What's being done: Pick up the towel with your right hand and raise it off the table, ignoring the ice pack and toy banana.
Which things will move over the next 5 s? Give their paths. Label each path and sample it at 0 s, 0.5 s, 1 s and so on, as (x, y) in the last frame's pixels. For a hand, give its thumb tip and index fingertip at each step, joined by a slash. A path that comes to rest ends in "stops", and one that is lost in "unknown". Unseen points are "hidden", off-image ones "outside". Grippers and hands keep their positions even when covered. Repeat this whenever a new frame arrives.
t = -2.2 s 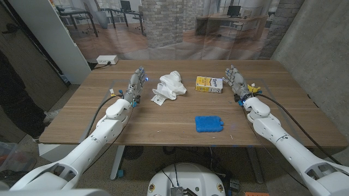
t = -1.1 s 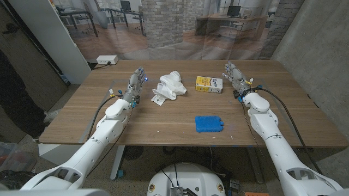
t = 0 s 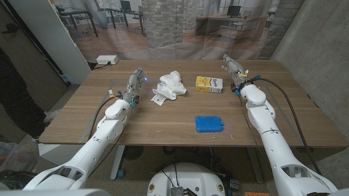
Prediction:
right hand: (222, 67)/(225, 54) (220, 63)/(222, 52) (218, 59)/(219, 49) (215, 53)/(215, 46) (209, 47)/(212, 44) (204, 47)/(208, 41) (199, 47)/(203, 40) (194, 48)/(198, 41) (190, 50)/(194, 42) (185, 53)/(188, 44) (180, 57)/(182, 48)

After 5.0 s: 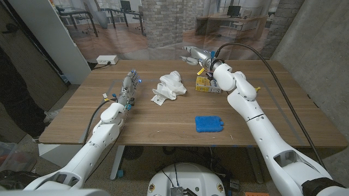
right hand: (180, 57)/(183, 48) (176, 61)/(179, 52) (174, 65)/(176, 55) (171, 67)/(173, 58) (169, 69)/(170, 60) (168, 71)/(169, 62) (167, 74)/(167, 65) (166, 77)/(168, 67) (167, 79)/(169, 70) (168, 82)/(170, 73) (170, 85)/(170, 76)

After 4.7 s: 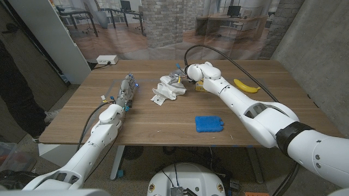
white towel: (170, 88) (171, 89) (171, 90) (172, 89) (170, 87) (168, 84) (165, 80) (163, 76) (162, 72) (161, 67) (161, 62)
right hand: (168, 83)/(170, 74) (171, 86)/(170, 77) (173, 88)/(170, 80) (173, 85)/(169, 81) (171, 82)/(168, 78) (169, 78)/(166, 74) (168, 73)/(164, 70) (166, 69)/(162, 66) (165, 65)/(161, 61) (164, 60)/(161, 56) (165, 56)/(161, 51)

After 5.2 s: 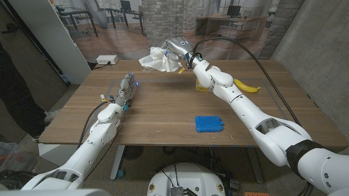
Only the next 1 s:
robot's right hand: (166, 52) (168, 49) (170, 47)

